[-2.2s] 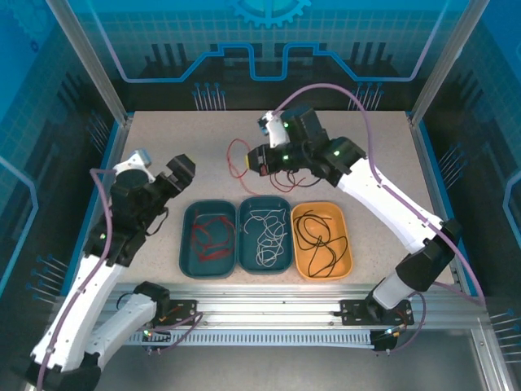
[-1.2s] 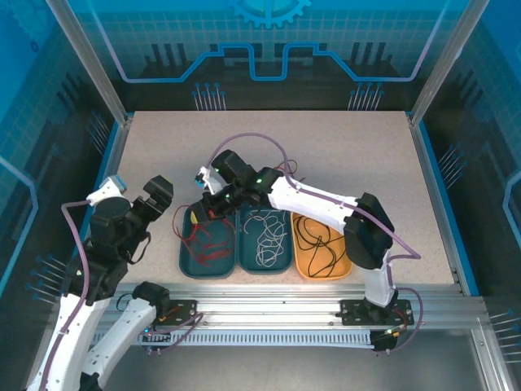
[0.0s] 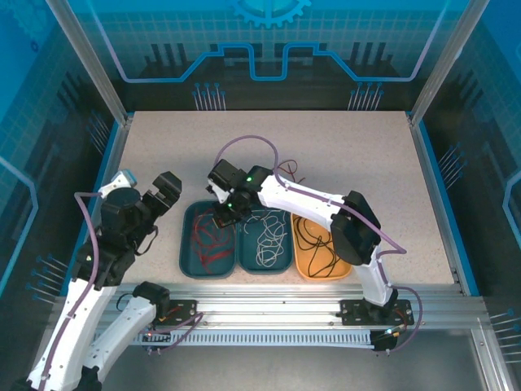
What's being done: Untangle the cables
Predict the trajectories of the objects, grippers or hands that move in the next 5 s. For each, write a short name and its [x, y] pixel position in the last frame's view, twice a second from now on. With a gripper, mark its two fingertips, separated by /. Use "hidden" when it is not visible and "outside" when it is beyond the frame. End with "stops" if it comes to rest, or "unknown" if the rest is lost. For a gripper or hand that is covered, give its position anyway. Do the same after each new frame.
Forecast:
red cable: [285, 176] [285, 176] [285, 176] [285, 176] [285, 176] [284, 176] [283, 176] [281, 169] [276, 153] [262, 150] [248, 147]
robot's left gripper: [152, 198]/[173, 177] [153, 197]/[174, 177] [152, 197]/[173, 177] [151, 199]/[172, 178] [152, 201]/[173, 181] [154, 202]/[176, 182] [155, 202]/[177, 182] [158, 202]/[180, 182] [169, 203]/[192, 184] [194, 188]/[215, 176] [218, 177]/[232, 173]
robot's right gripper: [220, 225]/[221, 225] [220, 231]/[221, 231] [216, 228]/[227, 222] [225, 199]/[239, 192] [282, 172]/[298, 170] [292, 168]/[306, 167] [291, 168]/[300, 168] [292, 161]/[293, 161] [289, 136]/[289, 136] [277, 126]/[278, 126] [265, 131]/[265, 131]

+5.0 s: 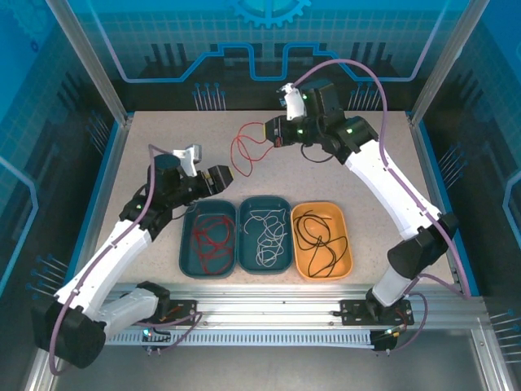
red cable: [248, 147] [238, 163] [228, 179] [219, 203] [209, 227] [210, 236] [211, 238] stops
robot's left gripper: [218, 177]/[232, 173] [233, 174]/[234, 173] [207, 188]/[207, 188] [195, 233]/[195, 233] [189, 250]/[189, 250] [196, 257]/[197, 257] [200, 258]/[209, 253] [188, 252]/[210, 240] [177, 246]/[204, 232] [165, 232]/[194, 218] [149, 208]/[179, 196]
robot's right gripper: [265, 131]/[265, 131] [258, 142]/[258, 142] [251, 166]/[252, 165] [226, 199]/[226, 199] [212, 211]/[212, 211] [218, 219]/[219, 219] [216, 222]/[216, 222] [217, 223]/[218, 222] [211, 215]/[220, 210] [226, 197]/[243, 186] [306, 176]/[338, 171]

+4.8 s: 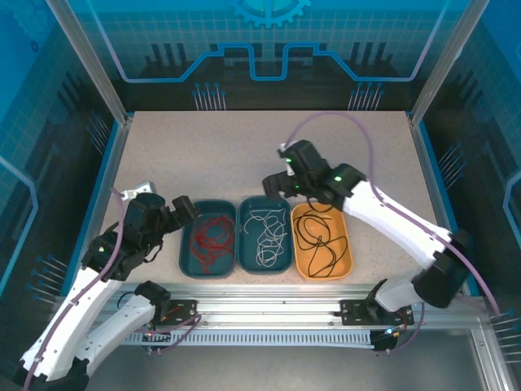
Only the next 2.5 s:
robot's left gripper: [155, 216]/[185, 203] [143, 204]/[172, 192] [149, 201]/[178, 194] [159, 194]/[187, 189] [158, 191]/[185, 186] [167, 180]/[194, 178]
robot's right gripper: [270, 185]/[300, 175] [340, 186]/[372, 186] [346, 194]/[376, 192] [348, 187]/[378, 187] [346, 185]/[375, 185] [340, 185]/[368, 183]

